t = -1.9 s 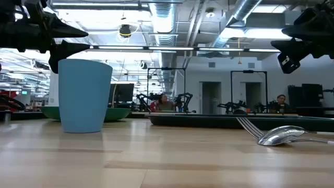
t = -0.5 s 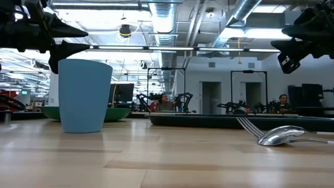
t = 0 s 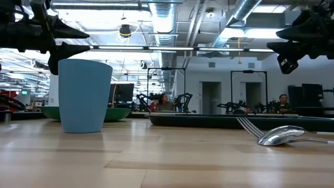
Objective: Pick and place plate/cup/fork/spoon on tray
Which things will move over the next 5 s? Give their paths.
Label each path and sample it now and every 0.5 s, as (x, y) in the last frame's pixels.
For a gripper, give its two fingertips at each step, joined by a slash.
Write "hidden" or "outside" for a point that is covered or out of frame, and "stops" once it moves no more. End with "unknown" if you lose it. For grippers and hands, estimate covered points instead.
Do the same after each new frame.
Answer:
green plate: (86, 114) (86, 114) (86, 114) (86, 114) (86, 114) (86, 114) (86, 114) (86, 114) (87, 114) (100, 112) (121, 108)
robot's left gripper: (90, 49)/(89, 39) (90, 51)/(90, 40) (87, 49)/(88, 39) (88, 10)/outside (104, 5)/outside (87, 49)/(100, 48) (82, 84)/(93, 85) (73, 106)/(83, 108) (75, 109)/(81, 110) (78, 110)/(78, 110) (96, 96)/(96, 96)
robot's right gripper: (278, 36)/(269, 48) (276, 27)/(268, 41) (270, 11)/(263, 26) (266, 19)/(261, 33) (254, 26)/(254, 38) (248, 33)/(249, 50) (248, 33)/(249, 50) (248, 33)/(249, 50) (248, 33)/(249, 50) (248, 32)/(249, 49) (238, 23)/(242, 39)

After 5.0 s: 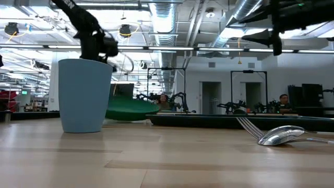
green plate: (121, 108) (140, 83) (154, 64) (158, 61) (161, 63) (176, 85) (194, 96) (199, 105) (200, 111) stops
robot's left gripper: (96, 96)/(96, 96) (116, 67)/(116, 67) (127, 53)/(127, 53) (129, 52)/(129, 52) (130, 52)/(130, 51) (124, 54)/(133, 51) (123, 54)/(134, 50) (127, 53)/(137, 48) (127, 53)/(137, 48) (128, 53)/(138, 47) (107, 51)/(108, 39)
robot's right gripper: (238, 23)/(242, 39) (210, 45)/(218, 56) (191, 54)/(199, 65) (188, 59)/(193, 65) (193, 67)/(193, 68) (212, 91)/(212, 91) (227, 94)/(227, 94) (233, 106)/(233, 106) (232, 111)/(234, 112) (226, 104)/(236, 110) (229, 64)/(239, 75)

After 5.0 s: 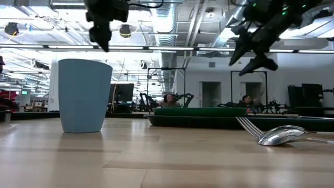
light blue cup: (85, 95) (85, 95) (85, 95) (81, 93) (123, 70) (158, 70) (176, 84) (179, 88) (180, 86) (183, 85) (179, 85)
robot's left gripper: (107, 51)/(108, 39) (102, 54)/(97, 43) (93, 78)/(90, 71) (84, 93)/(81, 91) (110, 62)/(110, 62) (156, 62)/(156, 62) (174, 81)/(174, 81) (173, 78)/(173, 78) (175, 78)/(175, 78) (178, 75)/(178, 75) (179, 75)/(179, 75)
robot's right gripper: (229, 64)/(239, 75) (232, 54)/(242, 66) (234, 55)/(243, 67) (234, 55)/(243, 67) (233, 54)/(242, 66) (235, 56)/(245, 68) (235, 57)/(245, 68) (233, 57)/(243, 68) (228, 60)/(236, 71) (216, 61)/(224, 70) (213, 61)/(220, 69)

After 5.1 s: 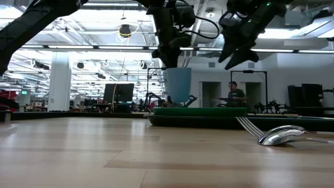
light blue cup: (178, 85) (162, 71) (173, 35) (186, 60) (210, 96) (214, 98) (214, 98) (214, 98) (218, 89) (207, 75) (194, 83)
robot's left gripper: (173, 75)/(173, 75) (158, 66)/(158, 66) (167, 31)/(167, 31) (178, 51)/(178, 51) (198, 87)/(198, 87) (206, 75)/(216, 71) (179, 14)/outside outside outside outside outside
robot's right gripper: (219, 62)/(226, 70) (231, 60)/(238, 68) (251, 50)/(255, 60) (273, 39)/(275, 52) (288, 36)/(291, 51) (293, 41)/(294, 55) (255, 36)/(261, 53) (218, 68)/(227, 81) (225, 82)/(226, 83) (210, 52)/(210, 52) (197, 82)/(197, 82)

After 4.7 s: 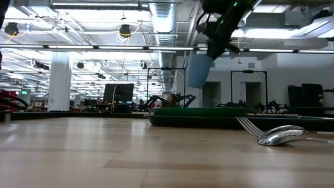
light blue cup: (199, 70) (191, 91) (186, 104) stops
metal spoon with orange handle: (302, 136) (302, 136) (302, 136) (302, 136) (302, 136) (302, 136) (302, 136) (301, 130) (298, 112) (292, 88) hidden
metal fork with orange handle: (289, 135) (289, 135) (289, 135) (289, 135) (289, 135) (289, 135) (289, 135) (285, 137) (280, 138) stops
robot's left gripper: outside outside (146, 3)/outside (145, 8)/(153, 3) (134, 3)/outside (130, 6)/(137, 2) (129, 8)/(136, 4) (129, 8)/(136, 4) (129, 9)/(135, 5) (133, 11)/(138, 5) (159, 3)/outside
robot's right gripper: (205, 64)/(205, 64) (192, 88)/(192, 88) (191, 97)/(192, 97) (191, 91)/(198, 93) (230, 52)/(238, 57) (294, 48)/(284, 65) outside/(315, 120) outside/(326, 140) outside (266, 48)/(266, 49) (266, 52)/(266, 52)

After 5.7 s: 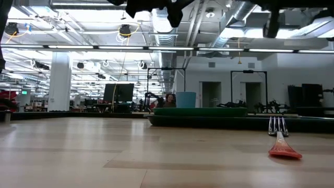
metal spoon with orange handle: hidden hidden hidden hidden hidden hidden hidden (192, 2) (189, 12) (186, 22) (184, 30)
robot's left gripper: outside outside outside outside outside outside outside outside (191, 11)/(191, 11) (188, 25)/(188, 25) (192, 30)/(192, 30)
robot's right gripper: outside outside outside outside outside outside outside outside/(205, 12) (202, 2)/(201, 18) (196, 1)/(195, 15) (193, 6)/(193, 19)

